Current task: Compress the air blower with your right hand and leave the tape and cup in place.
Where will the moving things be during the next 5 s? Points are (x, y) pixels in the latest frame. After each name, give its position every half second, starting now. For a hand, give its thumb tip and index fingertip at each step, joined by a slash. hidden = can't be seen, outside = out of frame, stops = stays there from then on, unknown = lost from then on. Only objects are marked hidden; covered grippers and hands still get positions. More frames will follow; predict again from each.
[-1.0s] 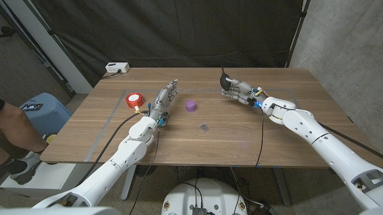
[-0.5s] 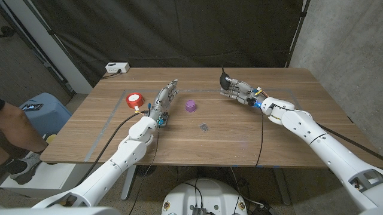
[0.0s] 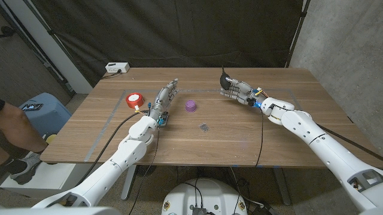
left robot hand: (168, 88)/(177, 79) (168, 88)/(177, 79) (168, 90)/(177, 80) (165, 90)/(175, 81) (163, 90)/(172, 81) (161, 90)/(171, 81) stops

